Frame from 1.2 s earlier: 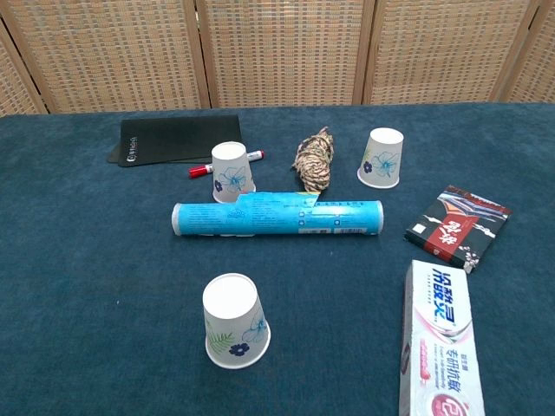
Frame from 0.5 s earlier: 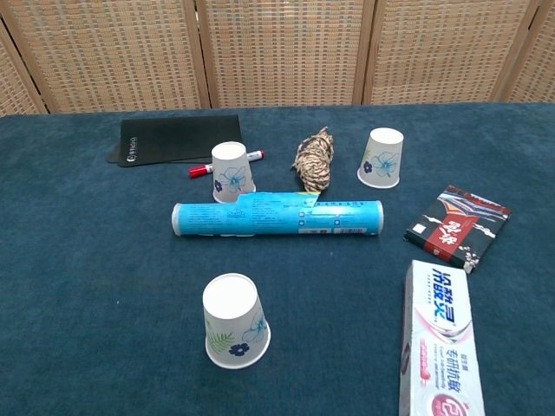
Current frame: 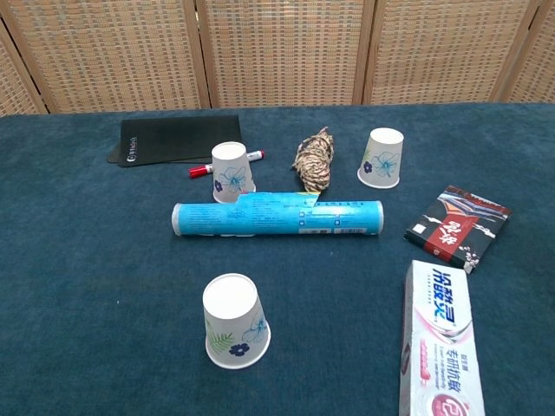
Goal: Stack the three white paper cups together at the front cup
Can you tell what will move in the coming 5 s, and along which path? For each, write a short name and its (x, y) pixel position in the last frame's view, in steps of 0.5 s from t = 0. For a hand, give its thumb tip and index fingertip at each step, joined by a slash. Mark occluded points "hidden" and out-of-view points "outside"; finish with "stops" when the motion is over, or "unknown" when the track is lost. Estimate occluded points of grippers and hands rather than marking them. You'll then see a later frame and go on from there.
white floral paper cup: (381, 159) (381, 159) (381, 159) (382, 155) (384, 140) (385, 118) (364, 209) (290, 258) (254, 269) (234, 309) (233, 316)
right robot hand: outside (463, 120)/(421, 43) (399, 150)/(375, 105) (378, 155)/(366, 128) (385, 139)/(372, 116) (392, 117)/(369, 90) (382, 216)/(338, 185) (303, 271)/(258, 241) (262, 282)/(217, 254) (278, 305)/(145, 214) (327, 266)/(192, 173)

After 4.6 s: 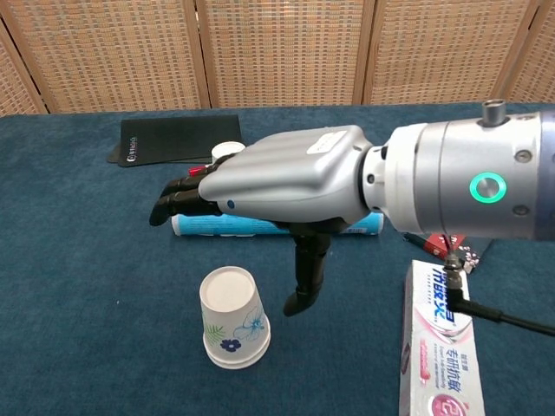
white floral paper cup: (232, 173) (232, 173) (232, 173) (232, 173) (232, 173) (230, 172) (220, 150) (182, 114) (164, 213) (200, 256) (229, 300)
right robot hand: (286, 313)/(154, 224) (337, 255)/(201, 160) (538, 145)/(460, 36) outside outside outside outside outside outside outside outside
left robot hand: outside outside outside outside (200, 167)/(246, 99) (229, 174)/(253, 132) (224, 159)/(234, 131) (178, 124)/(196, 94) (146, 225)/(184, 190) (178, 271)/(223, 232) (198, 279)/(304, 198)

